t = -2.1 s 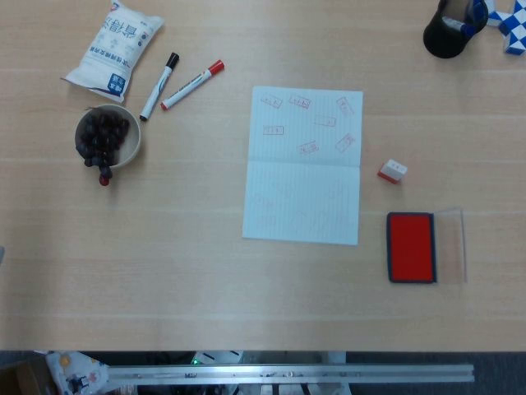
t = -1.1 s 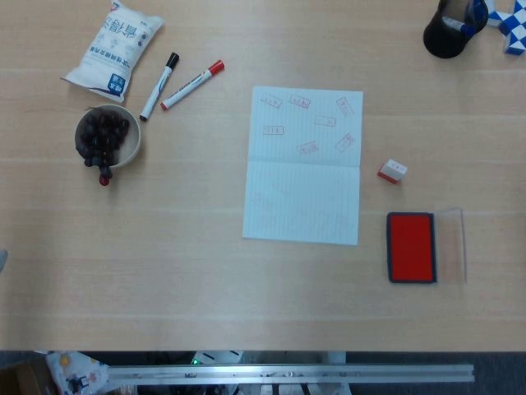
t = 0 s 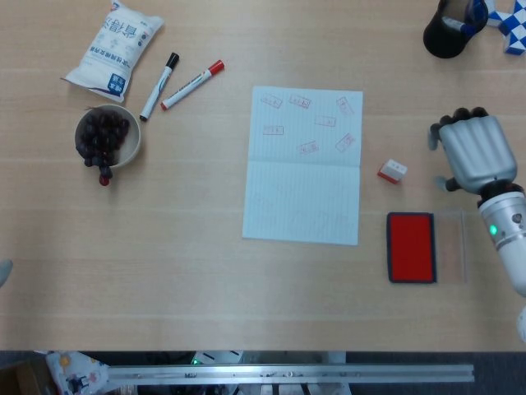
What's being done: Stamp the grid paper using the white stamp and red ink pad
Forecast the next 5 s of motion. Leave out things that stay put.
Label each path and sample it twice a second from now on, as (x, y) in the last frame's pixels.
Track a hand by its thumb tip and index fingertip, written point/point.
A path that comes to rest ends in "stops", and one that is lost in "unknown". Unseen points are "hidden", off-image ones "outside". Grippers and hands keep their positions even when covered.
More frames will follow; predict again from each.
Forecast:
white stamp with red base: (393, 171) (393, 171) (393, 171) (391, 174) (388, 178) (388, 178) (388, 178) (387, 179) (397, 205) (409, 222) (415, 230)
right robot hand: (438, 180)/(432, 146) (417, 186)/(411, 153) (412, 188)/(406, 156) (397, 190)/(391, 162) (392, 192)/(386, 167) (391, 185)/(387, 165) (390, 183)/(386, 167) (389, 183)/(385, 169) (401, 209)/(394, 194) (414, 227)/(404, 213) (419, 234)/(408, 220)

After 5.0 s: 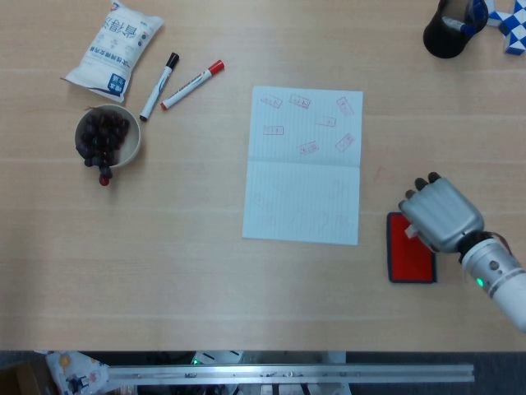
white stamp with red base: (415, 230) (416, 235) (419, 237) (419, 240) (418, 240) (414, 239) (378, 218) (346, 222) (337, 222) stops
right robot hand: (419, 234)/(408, 220) (420, 239)/(407, 222) (423, 241)/(407, 222) (424, 244)/(407, 224) (423, 245)/(406, 225) (419, 243)/(404, 223) (385, 223)/(370, 202) (353, 226)/(334, 206) (343, 227)/(322, 208) (340, 228)/(318, 209) (339, 229)/(317, 211)

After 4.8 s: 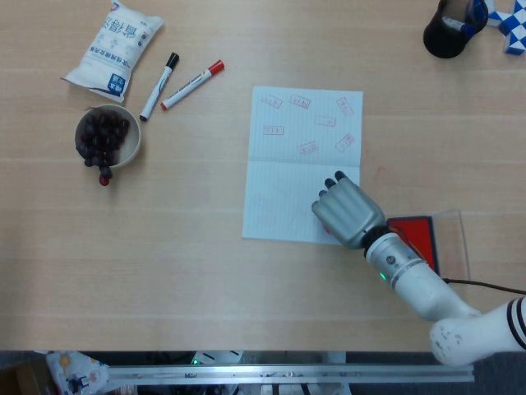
white stamp with red base: (335, 224) (334, 225) (334, 225) (339, 209) (346, 198) (346, 194) (342, 199) (340, 203) (339, 202) (340, 199) (346, 188)
right robot hand: (339, 229)/(317, 211) (339, 230)/(316, 212) (339, 230)/(316, 212) (344, 215)/(323, 193) (352, 204)/(332, 181) (352, 200)/(331, 177) (347, 205)/(325, 184) (344, 208)/(323, 188) (343, 207)/(322, 187) (345, 204)/(323, 183) (353, 195)/(332, 171)

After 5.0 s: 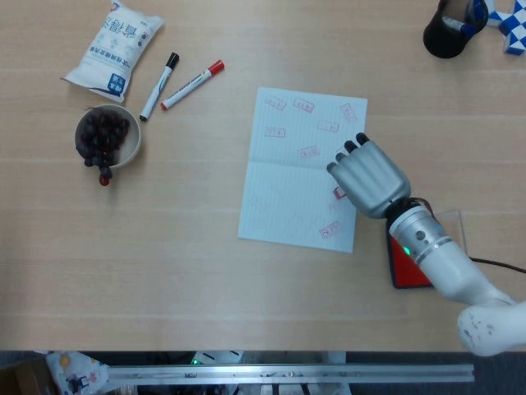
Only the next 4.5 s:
white stamp with red base: (346, 188) (382, 213) (413, 210) (401, 177) (397, 171) stops
right robot hand: (353, 195)/(332, 171) (389, 220)/(366, 197) (419, 216)/(398, 194) (408, 183)/(388, 160) (403, 176)/(382, 153) (403, 176)/(382, 152) (407, 177)/(384, 145) (428, 174)/(405, 133) (514, 163)/(513, 146) outside

